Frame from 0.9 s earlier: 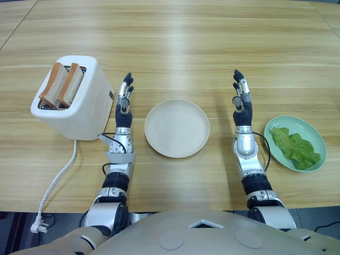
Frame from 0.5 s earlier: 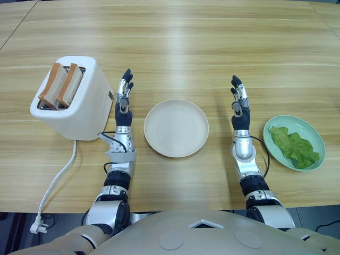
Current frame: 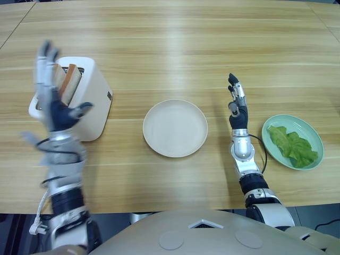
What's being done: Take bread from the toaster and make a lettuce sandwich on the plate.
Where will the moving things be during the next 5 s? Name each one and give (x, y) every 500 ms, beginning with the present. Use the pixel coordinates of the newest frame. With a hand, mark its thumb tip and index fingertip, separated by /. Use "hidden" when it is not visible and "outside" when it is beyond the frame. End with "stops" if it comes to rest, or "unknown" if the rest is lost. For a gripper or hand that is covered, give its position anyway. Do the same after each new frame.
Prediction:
white bread slice: (55, 87) (55, 87) (54, 86) (53, 83) (52, 75) (15, 22) (188, 118) (183, 125) (178, 128) (176, 126) (175, 126)
white bread slice: (71, 86) (71, 86) (70, 86) (70, 86) (74, 83) (77, 82) (77, 82) (76, 84) stops
green lettuce leaf: (294, 148) (294, 148) (294, 148) (294, 148) (294, 148) (295, 150) (295, 150) (295, 148) (297, 147) (300, 143) (274, 132)
round mint green plate: (293, 143) (293, 143) (293, 143) (293, 143) (294, 145) (295, 146) (296, 146) (295, 144) (299, 145) (307, 147) (310, 147)
left robot hand: (91, 105)/(56, 49) (38, 103)/(7, 76) (57, 101)/(29, 82) (51, 91)/(39, 84) (45, 76)/(33, 71) (3, 40)/(0, 29) (176, 111)/(172, 103) (172, 121)/(169, 111) (167, 125)/(164, 111) (159, 121)/(153, 99) (144, 115)/(130, 85)
right robot hand: (231, 105)/(231, 74) (224, 106)/(223, 74) (223, 104)/(222, 72) (223, 104)/(223, 71) (225, 103)/(224, 70) (226, 96)/(232, 64) (282, 104)/(305, 66) (288, 133)/(312, 107) (290, 152)/(311, 136) (290, 150)/(302, 139) (269, 139)/(275, 128)

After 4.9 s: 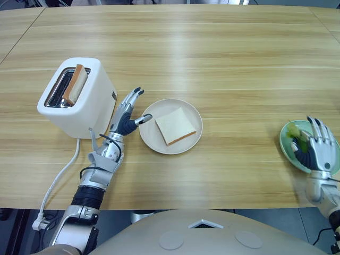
white bread slice: (175, 126) (174, 126) (173, 126) (173, 126) (173, 126) (173, 126) (173, 126) (173, 126) (173, 126) (169, 123) (166, 120)
white bread slice: (76, 86) (72, 84) (71, 84) (69, 83) (68, 80) (99, 83) (155, 91) (176, 114) (175, 122) (168, 120) (165, 118)
green lettuce leaf: (300, 137) (204, 121) (176, 119) (174, 120) (174, 120) (174, 120) (174, 120) hidden (174, 117) (169, 114) (166, 112)
round beige plate: (171, 126) (169, 126) (168, 125) (168, 125) (168, 125) (168, 125) (168, 125) (168, 125) (168, 125) (163, 124) (161, 123)
round mint green plate: (311, 148) (308, 147) (307, 147) (306, 146) (306, 145) (306, 145) (306, 145) (306, 145) (306, 145) (301, 143) (303, 144)
left robot hand: (151, 116)/(143, 91) (125, 111)/(94, 69) (88, 103)/(48, 69) (67, 95)/(40, 78) (66, 88)/(54, 81) (93, 87)/(83, 79) (142, 87)/(134, 78) (165, 106)/(158, 98) (165, 113)/(159, 107) (161, 115)/(154, 105) (149, 113)/(138, 87)
right robot hand: (293, 143)/(301, 133) (202, 127)/(203, 116) (177, 126)/(177, 113) (175, 133)/(174, 110) (177, 139)/(174, 105) (183, 137)/(183, 99) (192, 132)/(196, 90) (186, 143)/(185, 100) (183, 158)/(176, 125) (176, 154)/(169, 127) (172, 148)/(169, 126)

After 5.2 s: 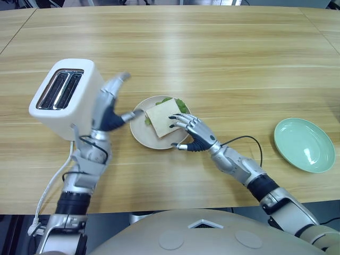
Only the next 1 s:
white bread slice: (166, 119) (166, 117) (173, 97)
white bread slice: (165, 117) (165, 116) (173, 96)
green lettuce leaf: (166, 112) (165, 110) (173, 91)
round beige plate: (160, 122) (160, 120) (170, 95)
left robot hand: (142, 110)/(129, 75) (154, 160)/(157, 152) (166, 127)/(167, 120)
right robot hand: (172, 145)/(170, 126) (194, 174)/(189, 167) (175, 128)/(174, 120)

